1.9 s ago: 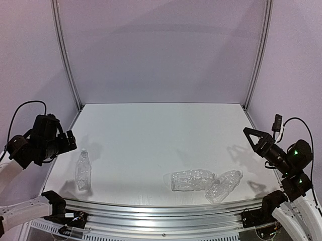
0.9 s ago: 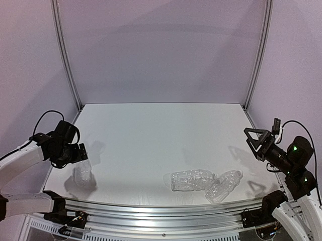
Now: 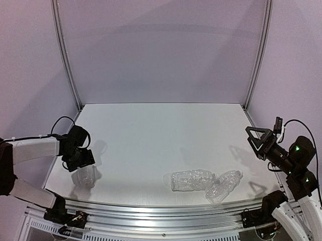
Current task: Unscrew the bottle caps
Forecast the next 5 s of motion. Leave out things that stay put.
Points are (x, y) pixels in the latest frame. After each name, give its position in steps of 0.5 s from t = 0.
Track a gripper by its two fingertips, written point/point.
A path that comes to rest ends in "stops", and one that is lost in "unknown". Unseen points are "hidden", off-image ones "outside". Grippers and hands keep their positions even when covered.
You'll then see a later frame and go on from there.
clear plastic bottle: (86, 169) (86, 166) (91, 155) (105, 144) (120, 133) (126, 120) (122, 116) (126, 118) (128, 119) (140, 127) (160, 143)
white bottle cap with blue top: hidden hidden (94, 129) (108, 118) (123, 103) (124, 85) (118, 80) (123, 82) (126, 83) (135, 91) (153, 109)
left gripper: (94, 162)/(85, 155) (94, 161)/(86, 155) (98, 149)/(92, 146) (110, 140)/(105, 138) (124, 129)/(120, 128) (127, 117)/(124, 115) (124, 112)/(121, 111) (128, 115)/(126, 114) (127, 116)/(128, 115) (122, 114)/(120, 112) (124, 118)/(121, 111)
right gripper: (246, 130)/(248, 127) (243, 131)/(245, 128) (226, 136)/(228, 132) (188, 156)/(194, 148) (163, 163)/(169, 150) (141, 140)/(149, 127) (125, 135)/(132, 122) (123, 137)/(128, 125) (125, 133)/(128, 127) (138, 141)/(141, 133) (158, 157)/(160, 149)

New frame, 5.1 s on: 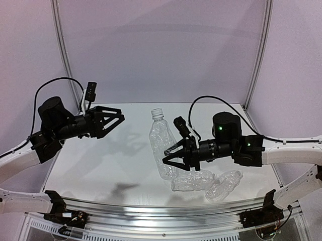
clear plastic bottle: (164, 146) (170, 150) (168, 148) (166, 152) (166, 150) (168, 147) (171, 143) (174, 139) (174, 138) (172, 143) (164, 155)
white bottle cap with blue top: (157, 113) (165, 118) (165, 117) (160, 121) (161, 121) (162, 117) (161, 113) (160, 108) (162, 108) (159, 114) (146, 129)
left gripper: (124, 118)/(121, 111) (139, 138)/(135, 127) (149, 143)/(143, 131) (161, 146)/(155, 133) (164, 144)/(161, 136) (166, 141)/(164, 136) (168, 136)/(166, 132) (169, 132)/(167, 127) (166, 136)/(159, 124) (136, 125)/(128, 113) (132, 130)/(134, 119)
right gripper: (163, 161)/(165, 152) (167, 165)/(170, 157) (165, 163)/(168, 154) (162, 166)/(165, 157) (162, 166)/(166, 155) (164, 163)/(168, 152) (167, 158)/(172, 147) (170, 153)/(176, 143) (171, 151)/(176, 144) (171, 156)/(174, 147) (165, 169)/(166, 159)

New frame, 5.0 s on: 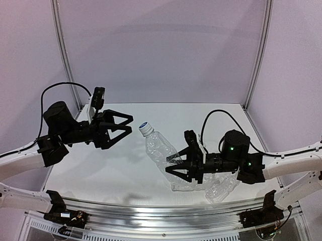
clear plastic bottle: (164, 155) (160, 158) (158, 161) (159, 157) (162, 150) (164, 147) (161, 151) (160, 156) (160, 155) (162, 146) (162, 146)
white bottle cap with blue top: (146, 129) (141, 132) (137, 135) (140, 132) (144, 124) (148, 123) (143, 125) (140, 131) (141, 130) (146, 123) (145, 123)
left gripper: (132, 130)/(133, 118) (137, 135)/(138, 125) (139, 138)/(141, 129) (142, 131)/(143, 124) (148, 120)/(147, 116) (149, 120)/(146, 117) (136, 127)/(134, 117) (136, 134)/(138, 123) (141, 133)/(141, 126) (148, 122)/(146, 119) (139, 118)/(137, 115)
right gripper: (166, 169)/(167, 159) (162, 172)/(163, 161) (160, 174)/(160, 163) (161, 170)/(163, 160) (162, 161)/(166, 152) (164, 159)/(169, 151) (163, 164)/(166, 155) (163, 170)/(164, 160) (163, 168)/(164, 158) (163, 156)/(168, 149) (164, 158)/(169, 150)

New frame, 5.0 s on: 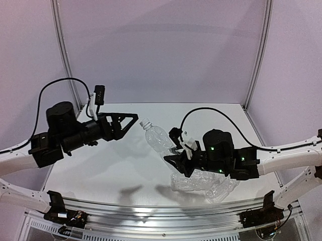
clear plastic bottle: (162, 147) (157, 157) (156, 159) (156, 159) (156, 158) (156, 147) (154, 151) (150, 165) (153, 165) (156, 157) (158, 150)
white bottle cap with blue top: (145, 124) (136, 132) (135, 135) (135, 135) (136, 134) (140, 124) (136, 126) (129, 141) (133, 142) (137, 131) (142, 126)
left gripper: (138, 118)/(136, 115) (125, 126)/(123, 114) (133, 131)/(134, 120) (136, 132)/(139, 122) (140, 130)/(141, 124) (145, 118)/(143, 115) (139, 117)/(137, 114) (135, 135)/(136, 123) (135, 137)/(136, 128) (140, 125)/(139, 120) (146, 120)/(143, 116)
right gripper: (164, 158)/(170, 150) (160, 170)/(162, 160) (160, 172)/(161, 162) (160, 173)/(161, 162) (160, 171)/(162, 161) (158, 158)/(164, 150) (156, 163)/(161, 154) (154, 178)/(155, 168) (157, 179)/(157, 169) (157, 170)/(160, 160) (159, 161)/(165, 153)

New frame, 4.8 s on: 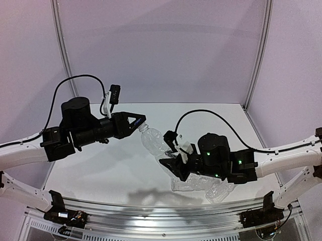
clear plastic bottle: (157, 150) (158, 150) (157, 157) (156, 159) (157, 157) (159, 148) (160, 147) (158, 151) (157, 153) (156, 151) (155, 149)
white bottle cap with blue top: (142, 126) (143, 126) (138, 130) (137, 132) (139, 129) (144, 124) (145, 125) (141, 125) (139, 126) (138, 126) (134, 125)
left gripper: (146, 119)/(144, 116) (145, 121)/(140, 116) (135, 129)/(134, 117) (134, 133)/(135, 122) (140, 132)/(140, 124) (150, 123)/(147, 119) (152, 121)/(150, 117) (139, 124)/(139, 115) (140, 126)/(139, 119) (141, 125)/(140, 119) (139, 122)/(137, 119)
right gripper: (159, 160)/(165, 153) (160, 162)/(165, 153) (159, 170)/(162, 160) (158, 173)/(160, 163) (159, 170)/(161, 161) (160, 160)/(166, 152) (161, 158)/(168, 151) (159, 164)/(163, 156) (159, 167)/(162, 158) (158, 163)/(163, 155) (157, 159)/(163, 152)

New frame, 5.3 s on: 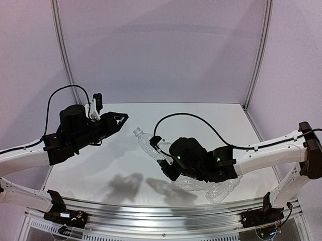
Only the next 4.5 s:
clear plastic bottle: (153, 152) (165, 141) (181, 132) (184, 130) (183, 130) (178, 136) (171, 143) (163, 157) (161, 158) (154, 149)
white bottle cap with blue top: (122, 119) (130, 125) hidden hidden (151, 154) stops
left gripper: (128, 117)/(127, 114) (135, 124)/(133, 121) (141, 133)/(137, 129) (141, 136)/(137, 132) (142, 136)/(131, 132) (140, 134)/(131, 126) (136, 131)/(134, 119) (141, 137)/(142, 127) (146, 136)/(145, 128) (139, 128)/(137, 122)
right gripper: (157, 161)/(163, 154) (167, 151)/(174, 145) (180, 144)/(188, 138) (182, 142)/(191, 137) (181, 142)/(190, 137) (176, 149)/(183, 142) (169, 157)/(174, 149) (163, 170)/(166, 161) (162, 171)/(164, 161) (160, 168)/(169, 152)

